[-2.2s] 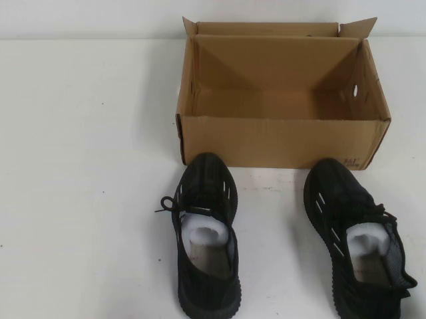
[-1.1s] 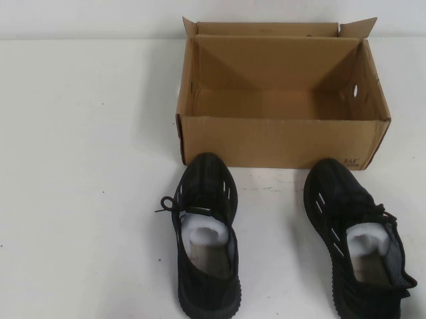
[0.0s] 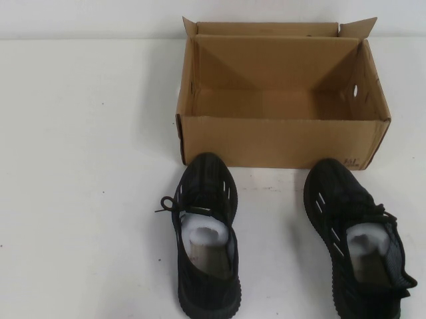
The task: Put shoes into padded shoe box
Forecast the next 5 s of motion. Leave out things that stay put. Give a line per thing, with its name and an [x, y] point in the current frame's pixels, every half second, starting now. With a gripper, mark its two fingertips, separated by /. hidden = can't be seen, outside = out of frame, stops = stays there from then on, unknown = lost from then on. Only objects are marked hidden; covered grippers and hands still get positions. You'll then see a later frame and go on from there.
black sneaker: [356, 241] [356, 241] [356, 241] [356, 241] [356, 241] [356, 241] [356, 241] [352, 238] [346, 226] [351, 203] [348, 179]
robot's right gripper: outside outside [377, 256]/[379, 242] [368, 231]/[365, 195] [373, 231]/[369, 207] [377, 232]/[372, 209] [373, 226]/[371, 218] [373, 215]/[373, 215] [381, 185]/[381, 185] [394, 174]/[394, 174] [393, 129]/[393, 129]

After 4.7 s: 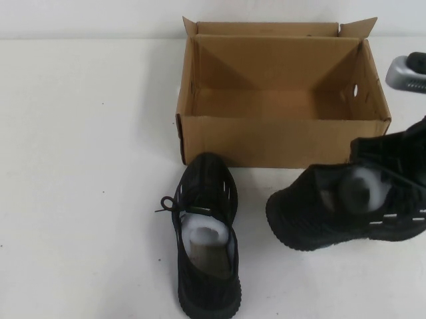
black sneaker: [347, 206] [349, 162] [333, 98] [299, 54] [282, 57] [275, 65] [279, 69] [283, 77] [282, 79] stops
robot's right gripper: [391, 170]/[391, 170] [395, 117]/[396, 117] [376, 52]/[376, 53] outside [293, 21]/[294, 21] [286, 25]/[286, 25] [288, 39]/[288, 39] [284, 47]/[284, 47] [283, 50]/[284, 50] [281, 44]/[281, 44] [278, 49]/[279, 49]

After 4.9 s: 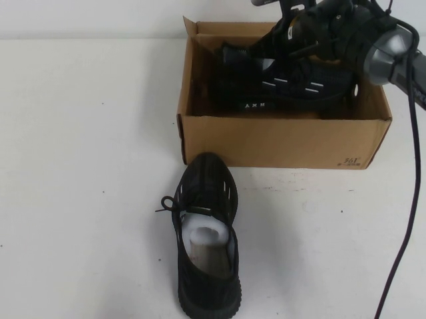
black sneaker: [280, 80] [281, 82] [282, 84] [281, 92] stops
robot's right gripper: [279, 46]/[280, 46] [279, 51]/[279, 50] [280, 50]/[281, 49] [278, 35]/[301, 36] outside [371, 25]/[371, 25] [414, 43]/[414, 43] outside outside outside outside

